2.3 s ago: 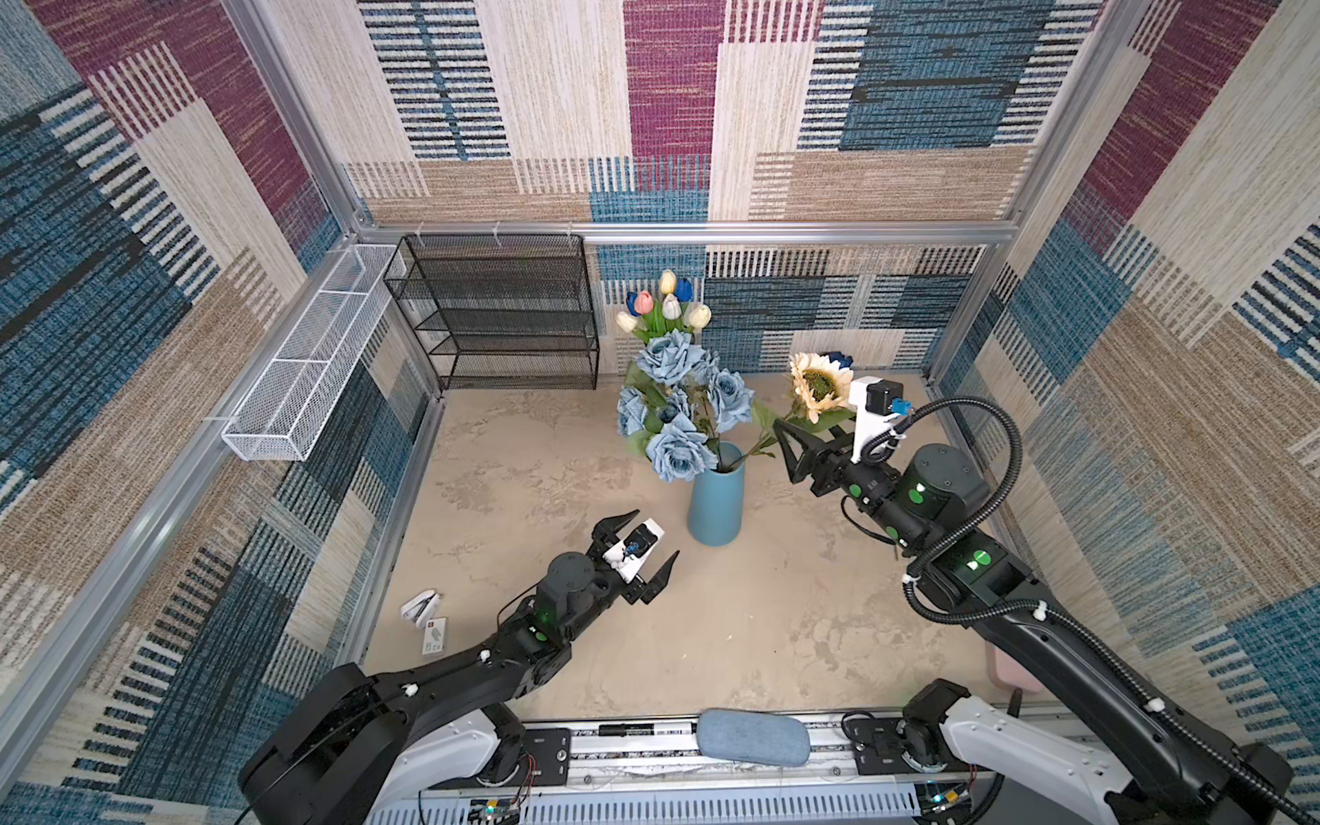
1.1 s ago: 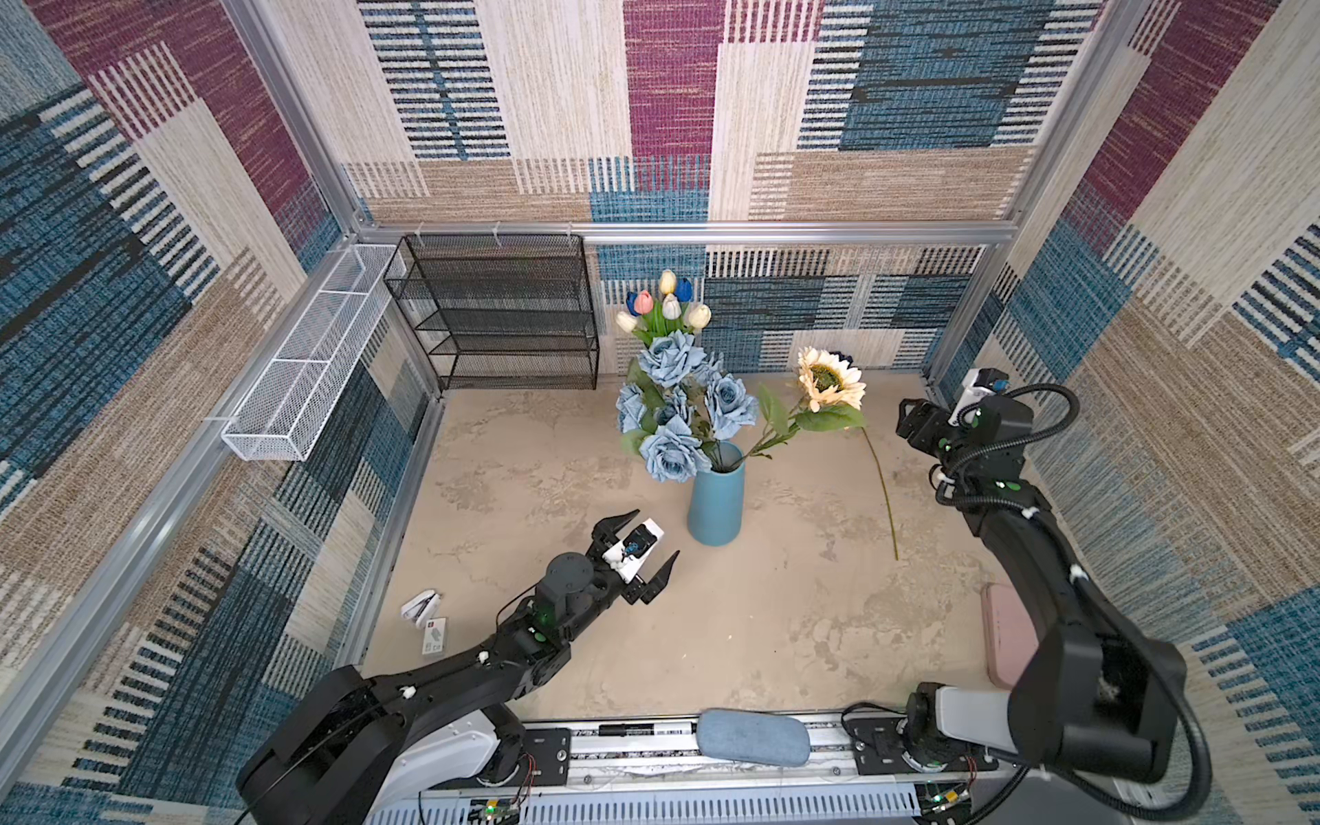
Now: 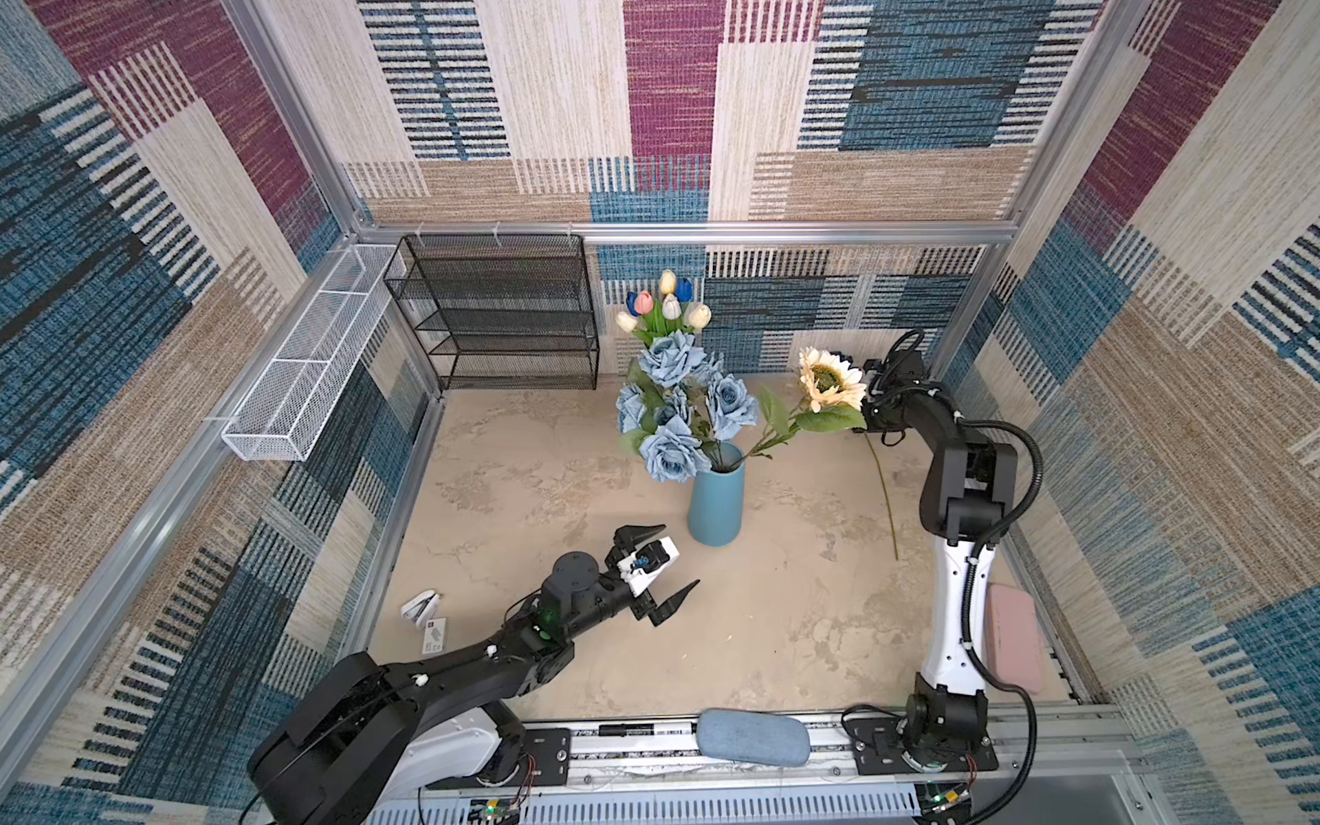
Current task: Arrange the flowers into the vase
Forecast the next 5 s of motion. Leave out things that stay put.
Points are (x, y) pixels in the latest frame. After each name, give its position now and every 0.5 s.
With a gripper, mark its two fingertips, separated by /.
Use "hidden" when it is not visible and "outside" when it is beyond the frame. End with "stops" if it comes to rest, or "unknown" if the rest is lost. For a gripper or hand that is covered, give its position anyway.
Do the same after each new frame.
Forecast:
dark blue rose with long stem: (864, 437) (875, 421) (885, 405) (976, 316) (875, 335) (808, 324) (767, 335) (738, 346) (737, 383) (736, 420) (723, 454)
robot's right gripper: (852, 422)/(874, 421) (859, 428)/(860, 428) (874, 425)/(875, 426) (952, 344)/(954, 344) (816, 392)/(817, 390) (755, 362)/(757, 359) (741, 372)/(742, 370) (732, 395)/(733, 393) (721, 421)/(731, 407) (725, 433)/(743, 409) (726, 478)/(751, 448)

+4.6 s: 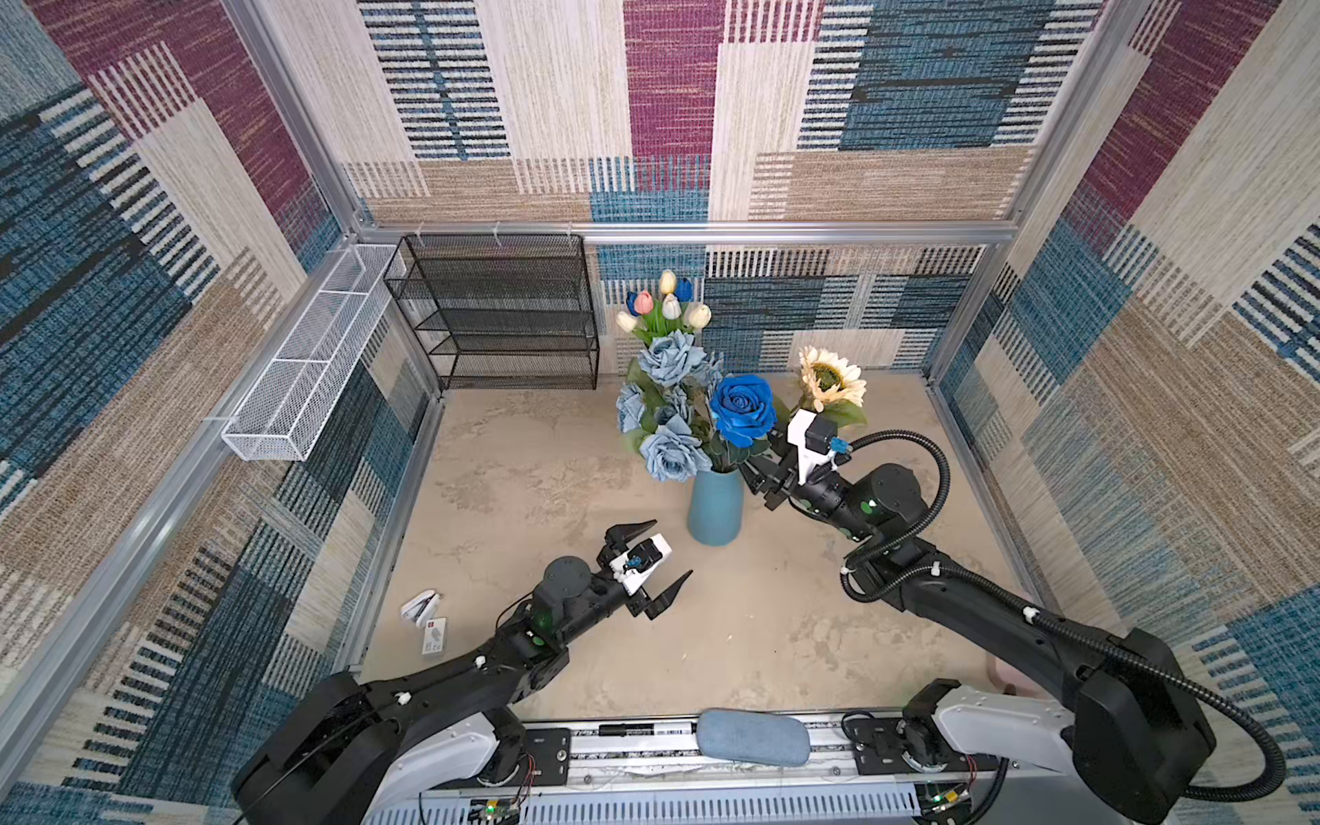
dark blue rose with long stem: (736, 427) (720, 461) (707, 487) (707, 481) (720, 483) (734, 479) (731, 479) (748, 473) (765, 448) (782, 401) (805, 362)
teal ceramic vase: (716, 497) (716, 497) (716, 497) (716, 497) (718, 495) (718, 495) (718, 494) (720, 491) (726, 476) (740, 440) (756, 407)
cream sunflower with leafy stem: (811, 402) (811, 402) (811, 402) (811, 400) (811, 392) (812, 391) (812, 388) (819, 385) (832, 372) (844, 337) (858, 305)
bunch of pale blue roses: (683, 406) (683, 406) (683, 406) (685, 402) (687, 402) (689, 403) (690, 403) (695, 400) (707, 383) (725, 346) (745, 312)
robot's left gripper: (655, 523)/(689, 571) (656, 524)/(690, 572) (659, 494)/(701, 536) (683, 460)/(727, 495) (695, 454)/(739, 487) (704, 456)/(742, 487) (707, 453)/(746, 485) (712, 451)/(749, 480) (721, 440)/(756, 471) (737, 392)/(770, 420) (761, 362)/(791, 390)
robot's right gripper: (725, 442)/(743, 418) (728, 487)/(755, 456) (749, 502)/(783, 476) (769, 513)/(809, 486) (774, 519)/(817, 490) stops

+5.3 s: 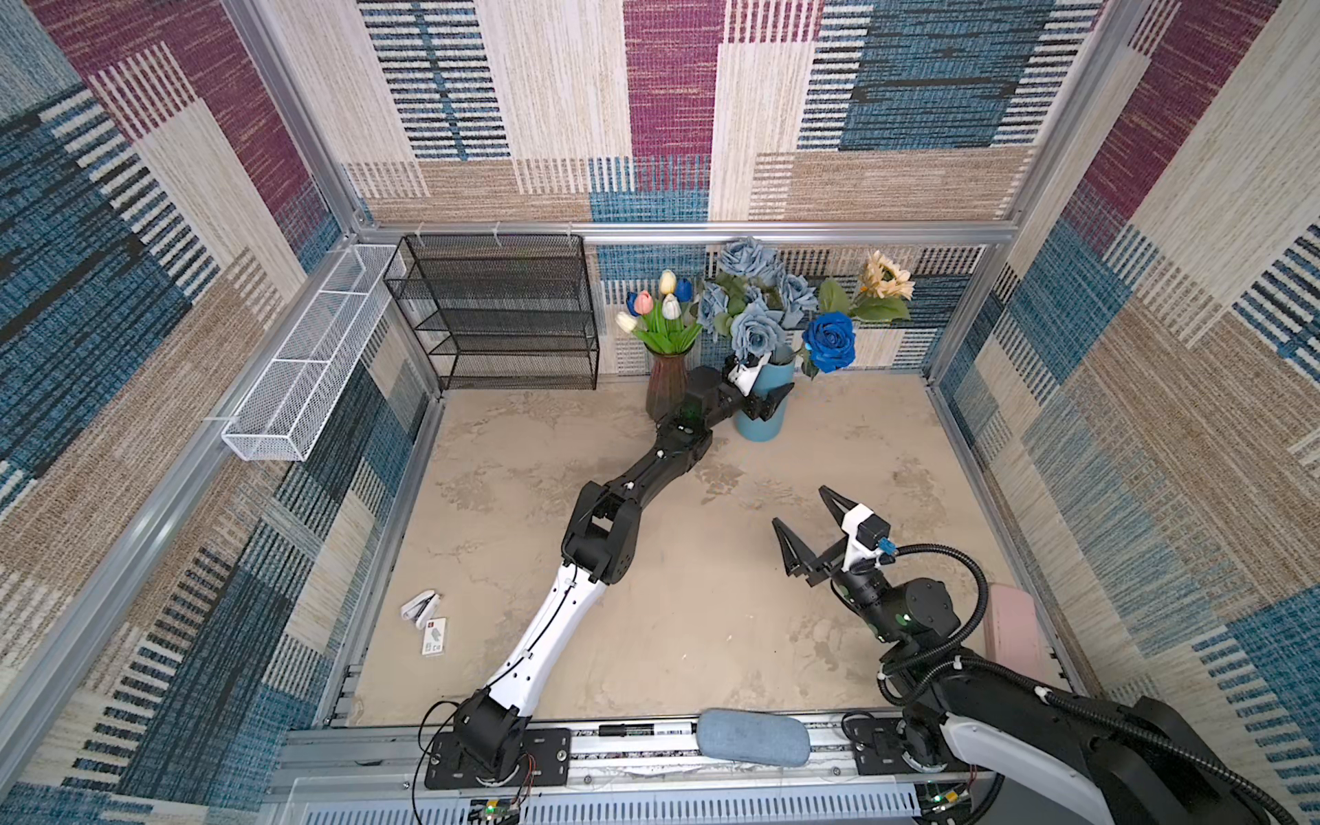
dark blue rose with long stem: (821, 349) (798, 333) stops
cream sunflower with leafy stem: (866, 299) (843, 286) (848, 287) (848, 284) (852, 285) (860, 288) stops
robot's left gripper: (762, 354)/(791, 381) (749, 349)/(778, 375) (757, 351)/(786, 377) (758, 352)/(787, 377) (765, 355)/(793, 380) (770, 357)/(799, 383) (766, 351)/(799, 381) (753, 361)/(786, 393) (722, 401)/(757, 436) (570, 465)/(628, 477) (475, 540)/(533, 534)
robot's right gripper: (775, 520)/(819, 490) (773, 521)/(816, 491) (772, 520)/(816, 490) (771, 521)/(814, 490) (769, 521)/(812, 490) (768, 520)/(811, 489) (769, 520)/(812, 488) (769, 520)/(812, 488) (774, 514)/(821, 485) (855, 480)/(916, 488) (851, 483)/(908, 484)

